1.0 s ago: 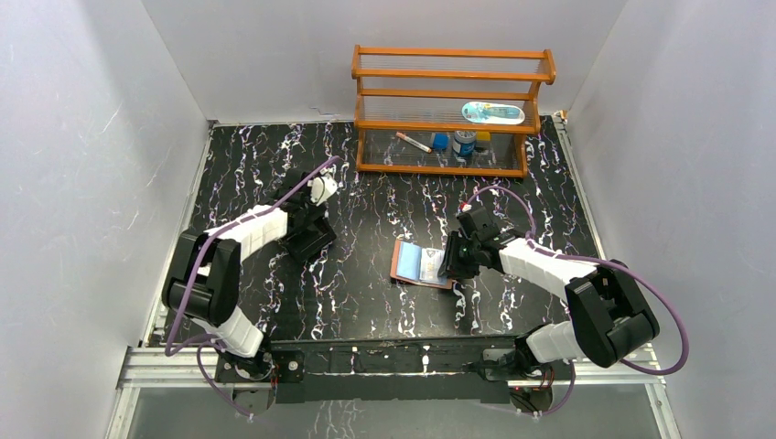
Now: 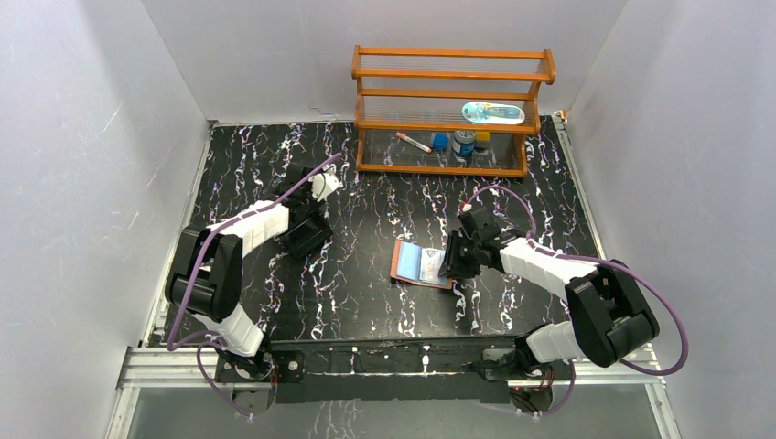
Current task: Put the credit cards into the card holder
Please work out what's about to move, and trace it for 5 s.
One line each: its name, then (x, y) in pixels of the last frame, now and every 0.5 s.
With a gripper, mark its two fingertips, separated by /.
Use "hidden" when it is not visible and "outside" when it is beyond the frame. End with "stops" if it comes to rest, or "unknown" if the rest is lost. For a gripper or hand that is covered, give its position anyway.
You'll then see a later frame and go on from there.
robot's left gripper: (281, 198)/(290, 210) (279, 199)/(290, 213) (281, 205)/(287, 212) (278, 194)/(285, 203) (280, 197)/(282, 199) (284, 196)/(291, 204) (288, 211)/(300, 224) (289, 211)/(298, 220) (293, 211)/(293, 211) (298, 217)/(298, 217) (292, 212)/(292, 212)

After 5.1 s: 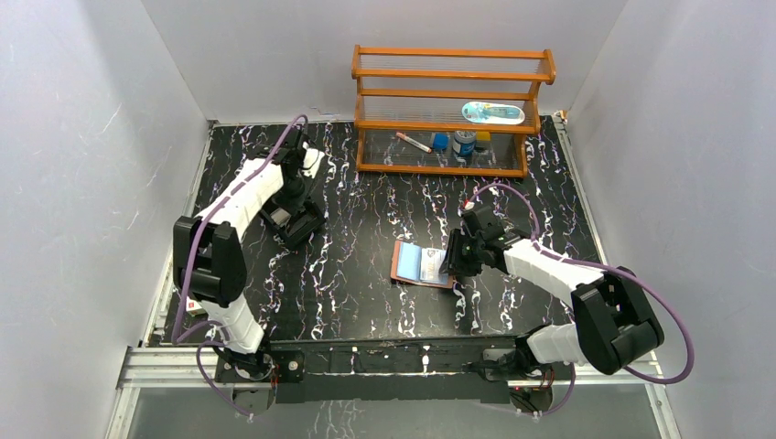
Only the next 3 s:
black credit card: hidden (313, 184) (353, 199) (389, 218) (395, 222) (397, 227) (399, 231)
robot's left gripper: (293, 213)/(293, 213) (311, 185)/(311, 185) (359, 202)/(359, 202) (382, 219)/(382, 219) (387, 224)/(387, 224) (390, 228)/(390, 228) (390, 230)/(390, 230)
robot's right gripper: (441, 270)/(450, 272) (436, 267)/(446, 270) (415, 223)/(419, 226) (402, 210)/(405, 214) (404, 206)/(408, 212) (407, 204)/(411, 211) (410, 205)/(415, 211)

